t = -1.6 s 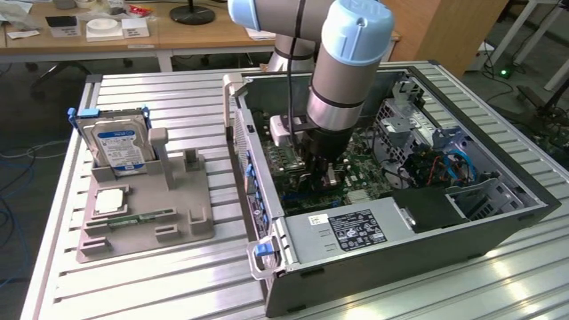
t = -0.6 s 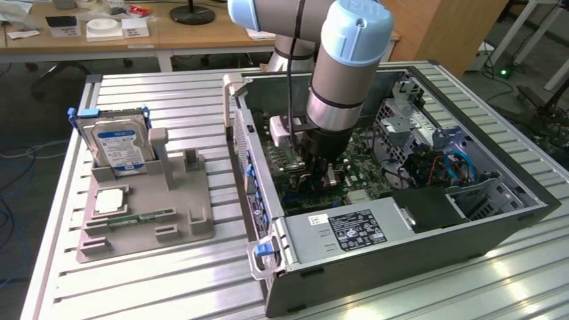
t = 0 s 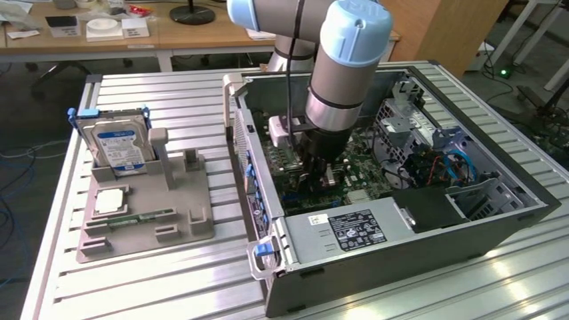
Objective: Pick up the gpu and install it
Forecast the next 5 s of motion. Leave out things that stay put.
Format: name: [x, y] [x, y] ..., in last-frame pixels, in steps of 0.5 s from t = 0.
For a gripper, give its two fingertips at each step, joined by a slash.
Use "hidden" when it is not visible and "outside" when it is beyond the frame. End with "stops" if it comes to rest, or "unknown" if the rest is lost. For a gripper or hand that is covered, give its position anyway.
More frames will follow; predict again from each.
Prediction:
gripper: [306, 183]/[310, 194] [307, 181]/[311, 192] [308, 174]/[313, 185] [310, 166]/[315, 177] [312, 165]/[315, 173] [313, 169]/[313, 169] [313, 169]/[313, 169] [313, 169]/[313, 169] [313, 169]/[313, 169] [310, 170]/[310, 171] [304, 171]/[304, 172]

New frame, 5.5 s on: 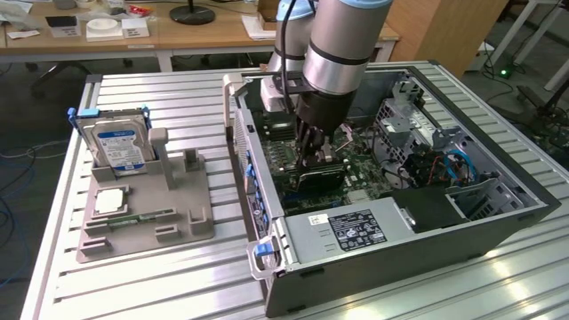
gripper: [302, 170]/[302, 171] [300, 167]/[301, 167] [299, 164]/[299, 164] [297, 164]/[297, 164] [295, 164]/[295, 165] [289, 165]/[289, 166] [282, 166]/[282, 166] [279, 163]/[279, 164] [274, 164]/[274, 164] [272, 166]/[272, 166] [270, 168]/[270, 168]

